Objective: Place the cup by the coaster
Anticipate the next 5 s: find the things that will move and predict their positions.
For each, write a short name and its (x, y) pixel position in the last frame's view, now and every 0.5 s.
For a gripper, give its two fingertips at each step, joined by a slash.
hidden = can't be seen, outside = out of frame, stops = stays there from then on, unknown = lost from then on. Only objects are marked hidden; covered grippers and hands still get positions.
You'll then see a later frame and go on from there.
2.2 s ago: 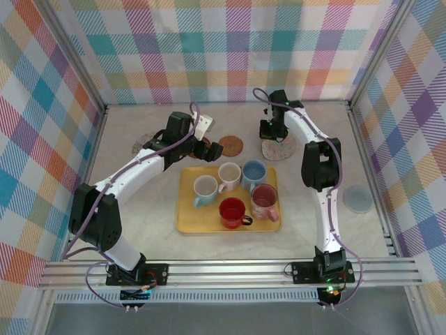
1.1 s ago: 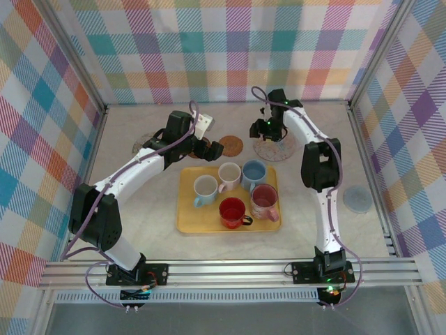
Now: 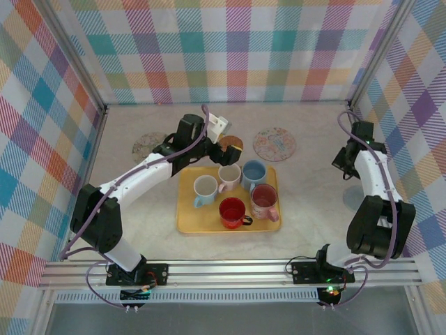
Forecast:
blue-grey round coaster: (358, 199) (358, 199) (358, 199) (354, 192) (339, 177) (327, 169) (322, 165) (322, 165) (321, 160) (316, 153) (315, 148)
robot's left gripper: (223, 136)/(241, 151) (229, 139)/(246, 153) (233, 142)/(249, 155) (232, 140)/(250, 152) (230, 142)/(248, 154) stops
robot's right gripper: (346, 168)/(346, 168) (358, 183)/(358, 183) (355, 194)/(355, 195) (349, 187)/(349, 188) (333, 176)/(334, 176) (319, 165)/(319, 165) (318, 164)/(318, 165) (325, 170)/(325, 170) (322, 165)/(322, 165) (317, 156)/(317, 157) (316, 152)/(316, 152)

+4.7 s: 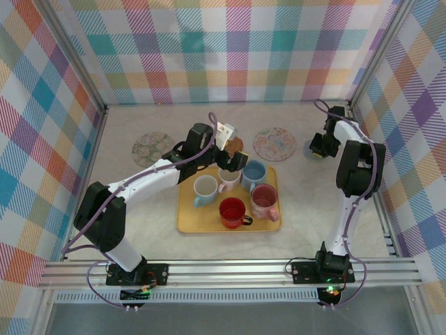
robot's left gripper: (229, 144)/(247, 157) (228, 144)/(247, 157) (228, 144)/(246, 157) (223, 137)/(244, 148) (203, 128)/(228, 136) (184, 143)/(211, 150) (181, 175)/(206, 181) (180, 195)/(203, 201) (187, 200)/(207, 206) (193, 201)/(208, 206) (197, 201)/(206, 204)
robot's right gripper: (316, 154)/(316, 154) (316, 152)/(316, 152) (316, 151)/(316, 151) (315, 134)/(318, 135) (302, 124)/(321, 128) (278, 133)/(299, 128) (253, 162)/(268, 144) (240, 183)/(249, 162) (237, 188)/(246, 167) stops

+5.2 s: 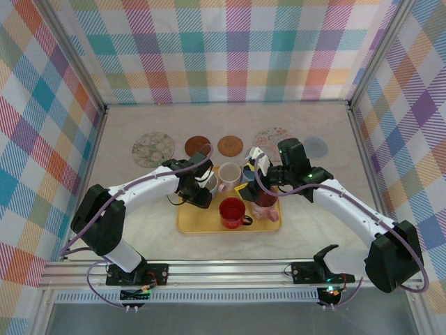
light blue mug with white interior: (206, 186) (206, 186) (206, 185) (206, 185) (200, 178) (187, 162) (169, 146) (160, 143) (155, 141) (150, 140) (150, 140)
robot's left gripper: (198, 201)/(206, 204) (200, 199)/(205, 201) (201, 197)/(204, 198) (200, 196)/(203, 197) (194, 194)/(197, 196) (185, 174)/(188, 174) (166, 159)/(169, 159) (154, 155)/(158, 155) (150, 154)/(153, 154) stops
robot's right gripper: (236, 189)/(244, 169) (235, 188)/(244, 168) (235, 188)/(244, 168) (236, 190)/(244, 169) (235, 188)/(244, 168) (231, 180)/(239, 160) (224, 169)/(231, 149) (215, 163)/(223, 147) (207, 160)/(216, 146) stops

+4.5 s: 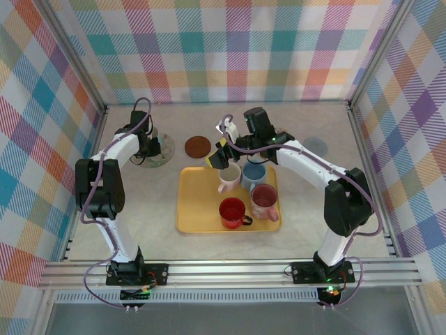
robot's left gripper: (150, 152)/(153, 151) (150, 153)/(153, 153) (146, 150)/(153, 149) (135, 139)/(155, 137) (146, 126)/(172, 129) (173, 137)/(197, 145) (197, 158)/(217, 168) (211, 176)/(228, 186) (213, 184)/(227, 192) (208, 186)/(221, 195) (209, 186)/(221, 194)
robot's right gripper: (207, 161)/(216, 147) (209, 163)/(218, 148) (209, 163)/(219, 148) (210, 162)/(219, 147) (217, 163)/(225, 142) (235, 179)/(242, 155) (245, 188)/(255, 166) stops

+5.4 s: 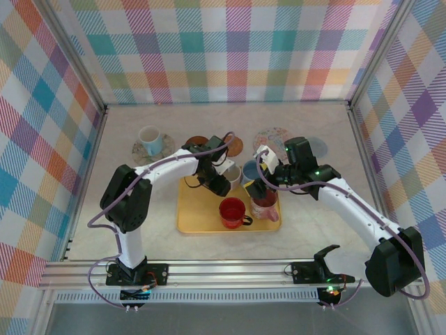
pale pink mug with white interior: (230, 177) (230, 174) (228, 172) (226, 171) (225, 166) (219, 151) (204, 136) (197, 131) (193, 135) stops
robot's left gripper: (216, 187)/(225, 193) (218, 186)/(225, 190) (219, 187)/(223, 189) (220, 186)/(222, 188) (218, 183)/(221, 185) (215, 167)/(218, 169) (200, 149)/(204, 150) (193, 149)/(196, 150) stops
robot's right gripper: (246, 186)/(257, 168) (246, 185)/(258, 167) (246, 185)/(258, 167) (246, 185)/(258, 167) (245, 182)/(257, 164) (241, 171)/(254, 154) (235, 160)/(249, 145) (233, 157)/(247, 142) stops

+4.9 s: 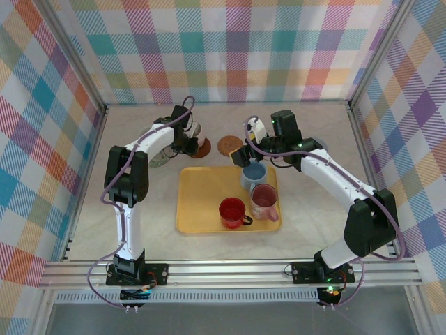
robot's left gripper: (190, 151)/(193, 152) (191, 151)/(194, 152) (191, 152)/(195, 152) (191, 152)/(195, 153) (189, 151)/(196, 153) (183, 146)/(197, 149) (186, 131)/(209, 137) (196, 126)/(219, 137) (206, 143)/(226, 158) (206, 163)/(224, 179) (205, 174)/(222, 190)
robot's right gripper: (231, 155)/(246, 141) (232, 156)/(246, 143) (232, 159)/(246, 146) (233, 161)/(247, 148) (233, 160)/(247, 147) (234, 160)/(248, 146) (237, 156)/(253, 141) (248, 153)/(267, 137) (261, 168)/(282, 152) (268, 190)/(288, 177) (267, 201)/(286, 192)

